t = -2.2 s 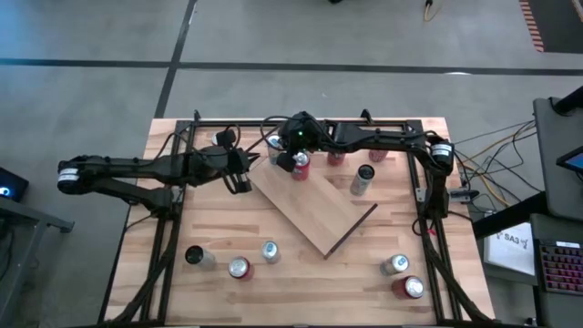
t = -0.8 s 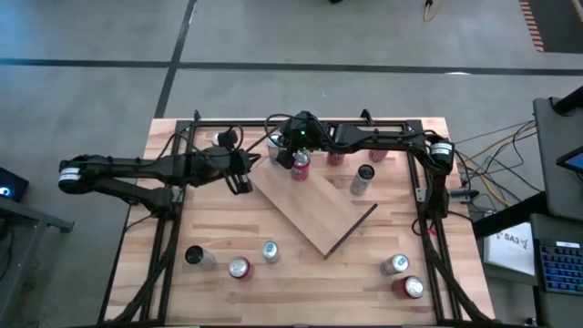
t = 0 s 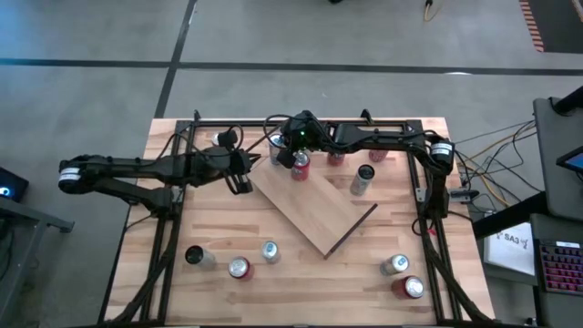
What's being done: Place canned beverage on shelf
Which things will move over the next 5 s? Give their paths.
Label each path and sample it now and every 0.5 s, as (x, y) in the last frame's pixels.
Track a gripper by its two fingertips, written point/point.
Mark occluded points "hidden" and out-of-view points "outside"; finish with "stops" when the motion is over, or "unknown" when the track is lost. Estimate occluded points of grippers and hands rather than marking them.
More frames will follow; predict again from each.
robot's left gripper: (260, 155)/(260, 155) (261, 157)/(261, 157) (263, 158)/(263, 158) (273, 156)/(273, 156) (273, 151)/(273, 151) (274, 148)/(274, 148) (272, 149)/(272, 149) (267, 148)/(267, 148) (259, 144)/(259, 144) stops
robot's right gripper: (280, 136)/(280, 136) (280, 136)/(280, 136) (282, 135)/(283, 135) (291, 143)/(291, 143) (294, 148)/(294, 148) (296, 146)/(296, 146) (289, 141)/(289, 141) (284, 132)/(284, 132) (282, 135)/(282, 134) (282, 137)/(282, 137) (277, 136)/(277, 136)

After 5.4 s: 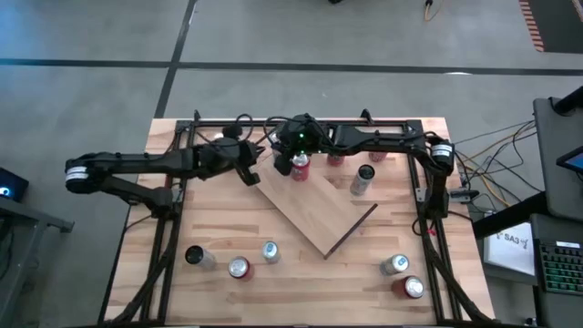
robot's left gripper: (265, 149)/(265, 149) (276, 152)/(276, 152) (274, 148)/(274, 148) (270, 147)/(270, 147) (262, 138)/(262, 138) stops
robot's right gripper: (272, 145)/(272, 145) (287, 143)/(288, 143) (287, 141)/(287, 141) (282, 132)/(282, 132) (279, 137)/(279, 137) (282, 138)/(282, 137) (280, 135)/(280, 135) (277, 137)/(277, 137) (279, 139)/(279, 139) (280, 137)/(281, 137) (281, 129)/(282, 129)

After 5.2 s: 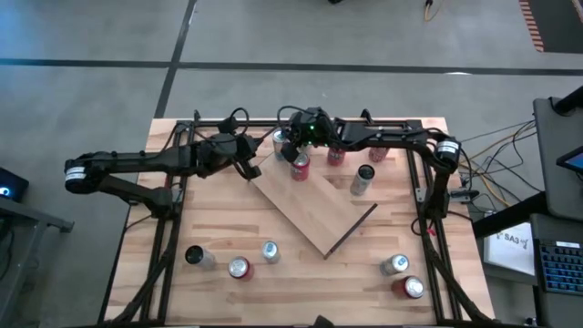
robot's left gripper: (262, 140)/(262, 140) (262, 140)/(262, 140) (262, 140)/(262, 140) (262, 140)/(262, 140) (262, 140)/(262, 140) (262, 140)/(262, 140) (262, 140)/(262, 140) (263, 141)/(263, 141) (269, 147)/(269, 147) (274, 147)/(274, 147) (277, 149)/(277, 149)
robot's right gripper: (281, 131)/(281, 131) (283, 131)/(283, 131) (285, 133)/(285, 133) (284, 132)/(284, 132) (279, 138)/(279, 138) (279, 140)/(279, 140) (282, 141)/(282, 141) (282, 140)/(282, 139) (292, 140)/(292, 140) stops

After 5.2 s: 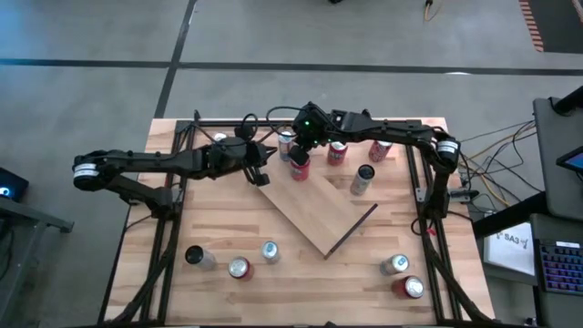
robot's left gripper: (276, 149)/(276, 149) (276, 149)/(276, 149) (270, 140)/(270, 140) (265, 136)/(265, 136) (265, 136)/(265, 136) (265, 137)/(265, 137) (265, 137)/(265, 137) (266, 143)/(266, 143) (270, 156)/(270, 156) (272, 165)/(272, 165) (272, 165)/(272, 165)
robot's right gripper: (294, 140)/(294, 140) (295, 135)/(296, 135) (287, 132)/(287, 132) (278, 138)/(278, 138) (279, 140)/(279, 140) (279, 140)/(279, 139) (278, 137)/(278, 137) (283, 141)/(283, 141) (293, 164)/(293, 164) (297, 177)/(298, 176) (299, 174)/(299, 173)

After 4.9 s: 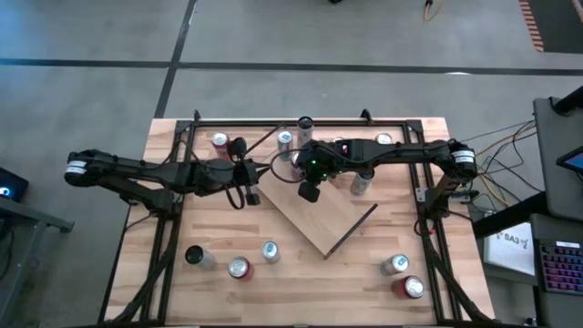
robot's right gripper: (300, 176)/(300, 175) (300, 169)/(300, 168) (300, 165)/(300, 164) (299, 166)/(299, 165) (299, 163)/(300, 163) (300, 165)/(300, 165) (317, 159)/(317, 159) (357, 163)/(357, 163) (369, 167)/(369, 167) (366, 168)/(369, 166) (360, 173)/(374, 164)

